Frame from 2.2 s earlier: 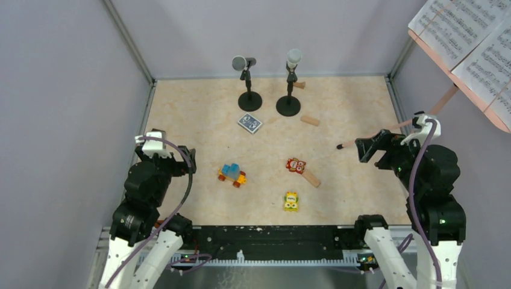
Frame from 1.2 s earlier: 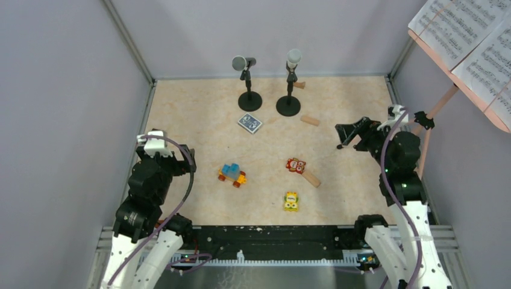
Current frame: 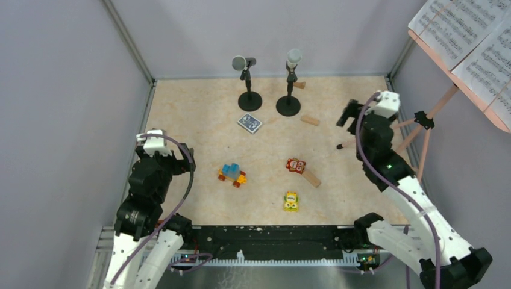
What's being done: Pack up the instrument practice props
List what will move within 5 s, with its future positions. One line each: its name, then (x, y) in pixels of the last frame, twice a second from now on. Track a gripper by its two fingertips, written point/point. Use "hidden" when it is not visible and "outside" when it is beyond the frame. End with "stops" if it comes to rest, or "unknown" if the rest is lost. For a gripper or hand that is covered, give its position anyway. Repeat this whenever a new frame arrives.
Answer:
pink music stand: (463, 76) (463, 76) (463, 76) (464, 75) (466, 74) (466, 73) (463, 69) (469, 71) (466, 73) (461, 76) (438, 77)
sheet music page: (458, 24) (458, 24) (458, 24) (460, 25) (461, 27) (460, 26) (453, 24) (466, 25) (462, 25) (456, 24) (424, 33)
sheet music page: (497, 69) (497, 69) (497, 69) (498, 71) (501, 73) (500, 71) (497, 64) (501, 70) (498, 70) (495, 69) (480, 72)
robot's right gripper: (347, 108)/(371, 115) (415, 101)/(440, 120) (428, 95)/(451, 113) (433, 81)/(452, 98) (420, 105)/(441, 122) (423, 100)/(442, 115) (428, 95)/(445, 108) (440, 95)/(453, 107) (438, 101)/(449, 112) (438, 103)/(441, 105) (407, 97)/(411, 98)

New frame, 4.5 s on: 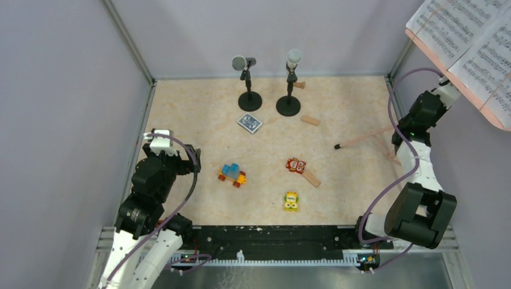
pink music stand: (461, 76) (436, 77) (411, 76) (374, 71) (324, 69) (292, 67) (278, 63) (272, 61) stops
sheet music page: (455, 24) (421, 34) (385, 41) (336, 40) (270, 42) (237, 43) (224, 41) (219, 39) stops
sheet music page: (494, 69) (478, 73) (461, 73) (435, 62) (382, 55) (349, 51) (332, 45) (325, 42) stops
wooden block: (310, 121) (310, 121) (310, 121) (310, 121) hidden (277, 125) stops
robot's left gripper: (173, 148)/(199, 148) (173, 148)/(199, 148) (173, 148)/(199, 148) (173, 148)/(199, 148) (173, 148)/(199, 148) (173, 148)/(199, 148) (173, 148)/(199, 148) (173, 148)/(199, 148) (173, 148)/(199, 148) (169, 148)/(196, 148) (161, 114)/(191, 117)
robot's right gripper: (437, 103)/(440, 105) (406, 97)/(410, 98) (381, 104)/(385, 105) (346, 101)/(350, 102) (301, 100)/(305, 101) (272, 101)/(276, 100) (260, 103)/(263, 101) (251, 98)/(252, 96) (261, 107)/(271, 98) (294, 124)/(306, 115) (318, 144)/(330, 136)

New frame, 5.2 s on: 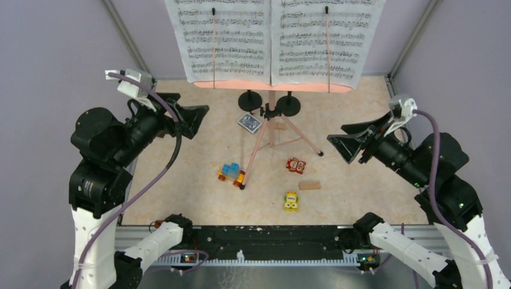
sheet music page: (324, 39) (324, 39) (324, 39) (324, 39) (324, 39) (325, 39) (325, 39) (322, 39) (320, 39) (319, 39) (305, 37)
robot's left gripper: (182, 93)/(209, 104) (230, 51)/(245, 75) (254, 41)/(271, 71) (261, 38)/(276, 76) (266, 31)/(283, 62) (277, 39)/(290, 66) (289, 42)/(297, 60) (293, 45)/(295, 48) (293, 43)/(293, 43) (292, 43)/(292, 43) (283, 40)/(283, 40)
robot's right gripper: (328, 134)/(340, 126) (333, 131)/(344, 123) (339, 135)/(351, 125) (337, 141)/(348, 131) (338, 144)/(349, 133) (337, 144)/(348, 133) (335, 111)/(343, 105) (330, 63)/(337, 62) (321, 49)/(327, 49) (318, 42)/(318, 42) (329, 50)/(329, 50)

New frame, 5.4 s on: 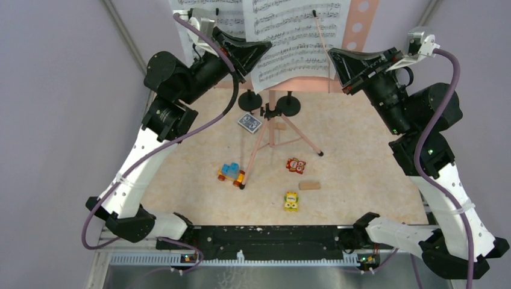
sheet music page: (295, 36) (293, 38) (291, 41) (289, 44) (259, 50) (245, 52) (248, 68) (258, 99) (263, 126) (283, 132) (325, 140)
robot's left gripper: (271, 42)/(271, 42) (265, 47)/(265, 47) (266, 49)/(266, 49) (264, 51)/(264, 51) (238, 62)/(238, 62) (227, 74)/(227, 74) (226, 85)/(226, 85) (236, 129)/(236, 129) (239, 145)/(239, 145) (233, 138)/(244, 162) (221, 137)/(240, 151)
robot's right gripper: (331, 49)/(331, 49) (317, 49)/(327, 45) (316, 52)/(316, 52) (323, 54)/(323, 54) (325, 53)/(325, 53) (326, 52)/(326, 52) (331, 65)/(345, 58) (308, 130)/(318, 107) (287, 124)/(288, 120) (314, 132)/(314, 132) (350, 141)/(350, 141)

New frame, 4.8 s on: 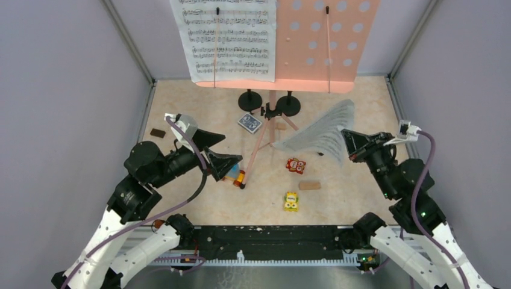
sheet music page: (321, 134) (332, 148) (345, 149) (357, 149) (367, 148) stops
robot's left gripper: (227, 136)/(243, 155) (215, 142)/(235, 154) (212, 149)/(233, 159) (213, 152)/(234, 162) (213, 152)/(234, 162) (208, 146)/(230, 155) (201, 110)/(226, 122) (181, 77)/(210, 93) (190, 62)/(221, 77) (193, 52)/(226, 65) (184, 48)/(218, 62)
robot's right gripper: (343, 128)/(343, 128) (354, 144)/(354, 144) (370, 147)/(370, 147) (375, 155)/(375, 155) (389, 153)/(389, 153) (389, 149)/(400, 161) (410, 110)/(423, 120) (376, 89)/(389, 76) (299, 104)/(301, 86) (274, 69)/(284, 51) (274, 29)/(291, 5)

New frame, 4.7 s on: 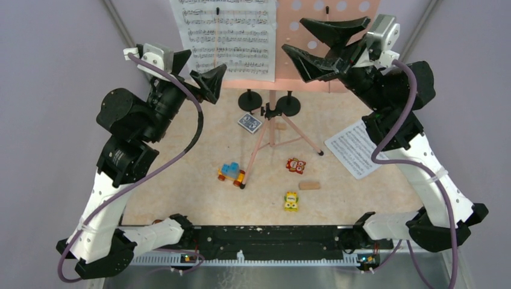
pink music stand: (275, 59) (275, 59) (275, 59) (275, 59) (275, 59) (275, 59) (275, 58) (265, 57) (248, 56) (241, 54) (240, 53)
sheet music page: (226, 37) (226, 37) (226, 37) (226, 37) (224, 38) (226, 39) (231, 39) (240, 39) (252, 39) (322, 55) (351, 94)
robot's left gripper: (192, 50)/(225, 63) (181, 49)/(216, 62) (183, 52)/(217, 64) (181, 54)/(215, 67) (178, 57)/(212, 69) (185, 50)/(219, 61) (202, 42)/(230, 51) (219, 45)/(220, 45) (208, 53)/(208, 53) (204, 54)/(211, 57) (191, 61)/(222, 72)
robot's right gripper: (283, 45)/(298, 22) (267, 16)/outside (267, 5)/outside (255, 15)/(263, 3) (242, 34)/(246, 28) (244, 44)/(244, 44) (250, 44)/(250, 44) (248, 48)/(248, 48) (267, 52)/(267, 52) (328, 77)/(328, 77) (364, 115)/(364, 115)

